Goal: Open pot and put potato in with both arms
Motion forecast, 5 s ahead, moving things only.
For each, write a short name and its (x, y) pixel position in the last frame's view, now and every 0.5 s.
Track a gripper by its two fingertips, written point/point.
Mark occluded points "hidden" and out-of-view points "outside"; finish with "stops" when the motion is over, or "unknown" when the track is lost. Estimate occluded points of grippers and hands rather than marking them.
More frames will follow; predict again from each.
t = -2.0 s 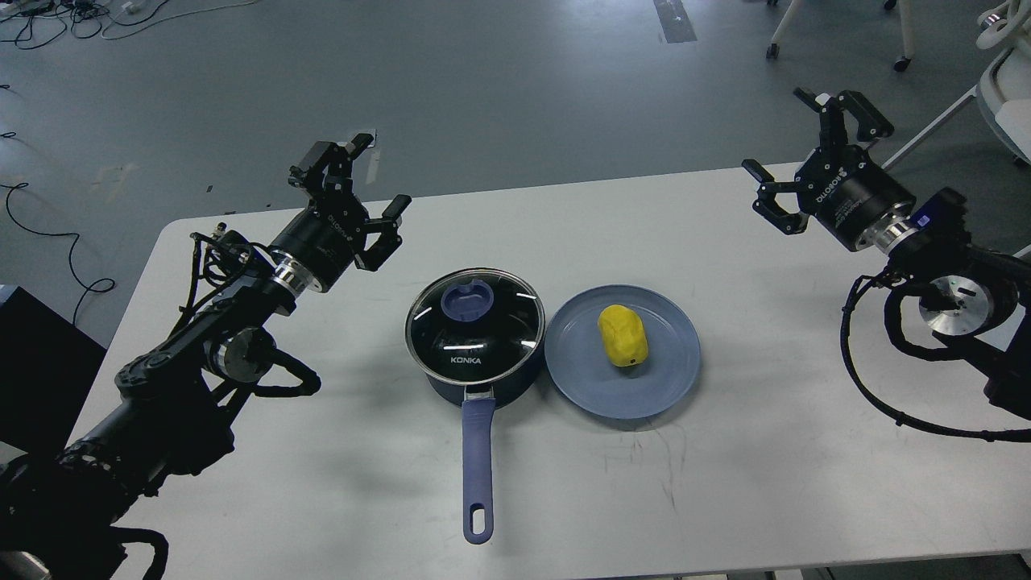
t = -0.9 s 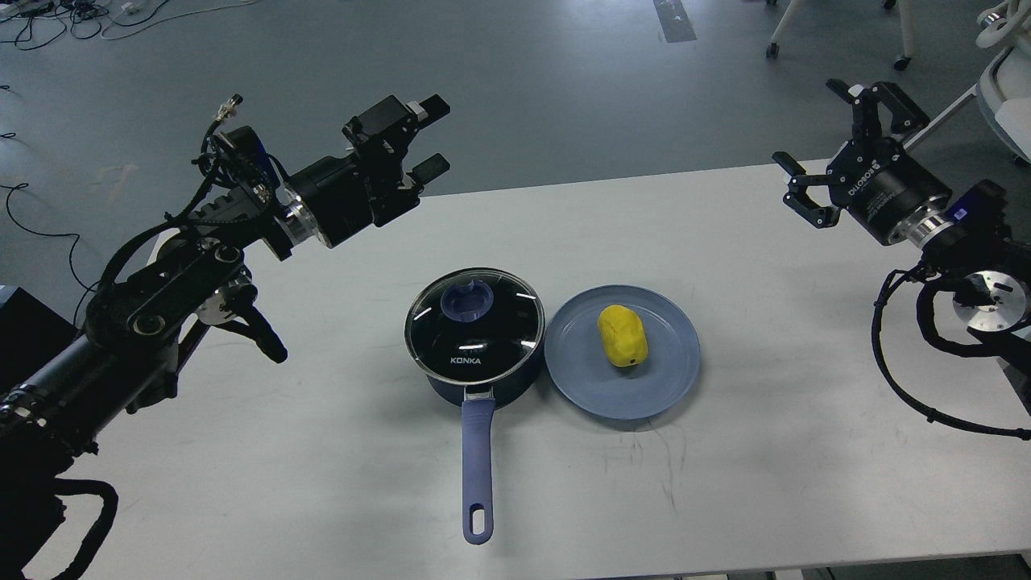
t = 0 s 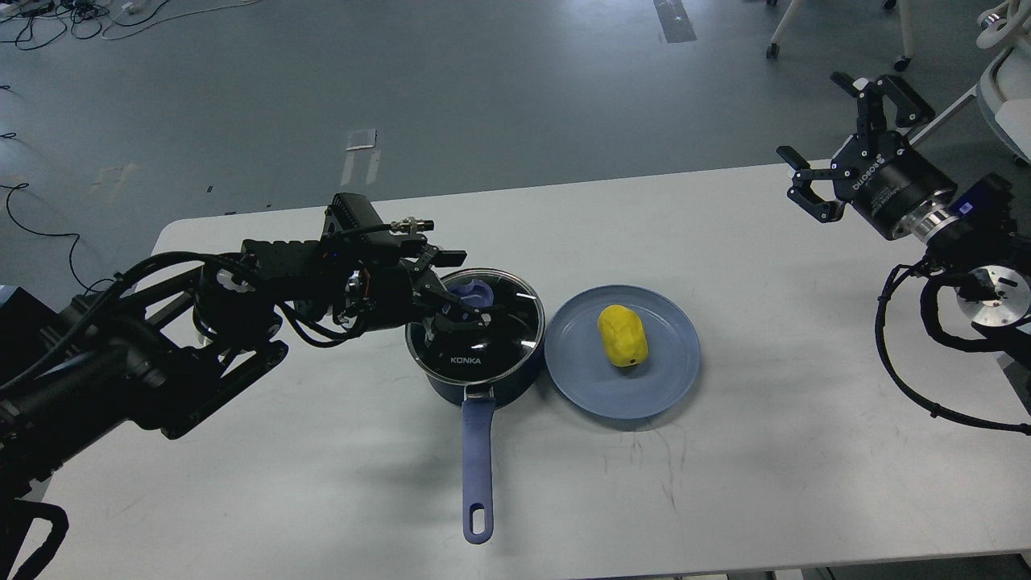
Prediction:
glass lid with blue knob: (475, 325) (475, 325) (476, 326) (468, 324) (379, 297) (314, 327) (296, 360) (308, 373) stops
robot's left gripper: (507, 311)/(471, 261) (501, 325)/(466, 277) (509, 324)/(476, 282) (502, 308)/(488, 291) (439, 251)/(424, 234) (329, 306)/(311, 290) (314, 338)/(294, 324) (324, 360)/(288, 336) (323, 324)/(275, 300) (364, 92)/(361, 141) (354, 96)/(386, 154)
robot's right gripper: (841, 74)/(787, 141) (840, 76)/(786, 143) (843, 75)/(789, 142) (839, 75)/(786, 143) (840, 74)/(787, 141) (838, 74)/(785, 142) (841, 75)/(788, 142) (841, 77)/(788, 144) (843, 79)/(790, 146) (853, 75)/(799, 143) (844, 84)/(804, 154)

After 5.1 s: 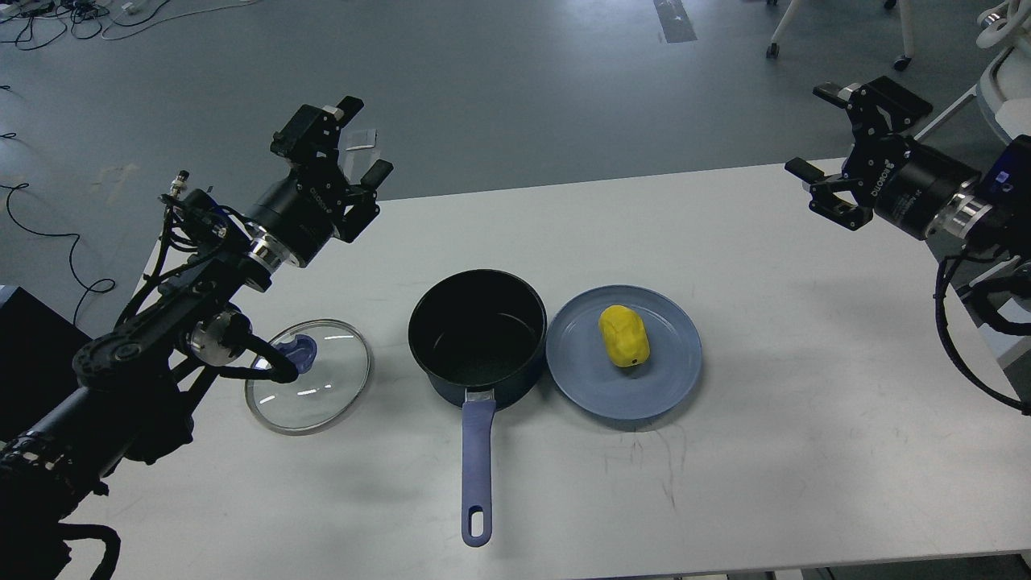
yellow potato: (623, 335) (623, 335) (623, 335) (623, 335) (623, 335) (623, 335) (623, 335) (616, 334) (623, 308) (588, 270) (516, 286)
robot's left gripper: (350, 94)/(382, 152) (349, 90)/(382, 149) (355, 85)/(387, 144) (356, 84)/(388, 143) (349, 77)/(383, 137) (346, 74)/(381, 134) (341, 71)/(377, 132) (343, 72)/(379, 132) (341, 70)/(378, 130) (335, 65)/(375, 126) (330, 62)/(373, 123)
robot's right gripper: (829, 85)/(796, 156) (648, 164)/(689, 181) (637, 299)/(680, 269) (622, 325)/(663, 289) (621, 335)/(662, 300) (616, 348)/(658, 313) (608, 354)/(649, 319) (612, 355)/(637, 334) (619, 349)/(638, 334) (595, 267)/(616, 248) (517, 331)/(535, 308)

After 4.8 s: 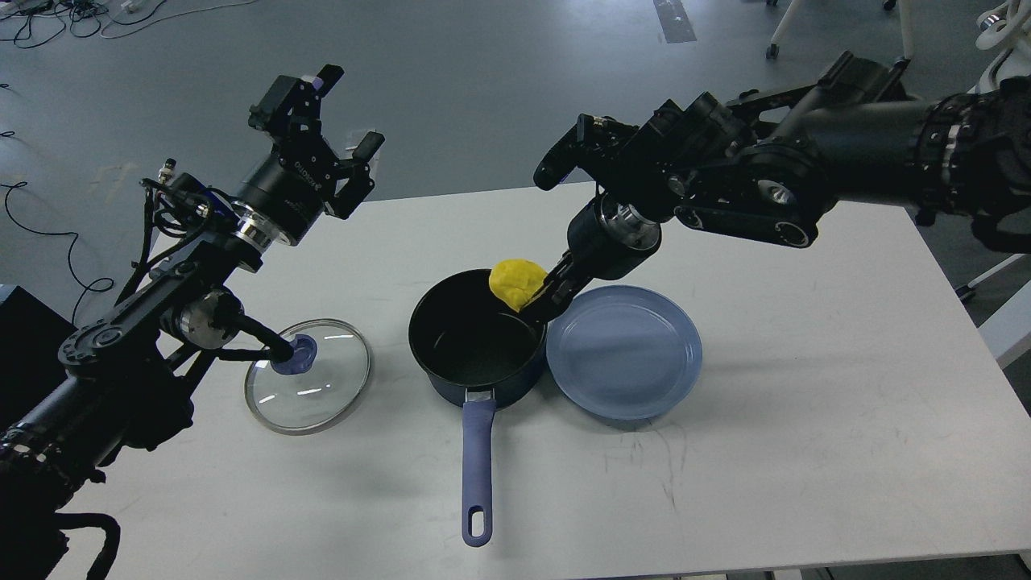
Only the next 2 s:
yellow potato: (520, 285) (508, 288) (504, 294) (506, 315) (470, 325)
robot's right gripper: (530, 312)/(548, 290) (519, 318)/(536, 297) (510, 319)/(528, 299) (506, 325)/(541, 288) (501, 322)/(539, 285)

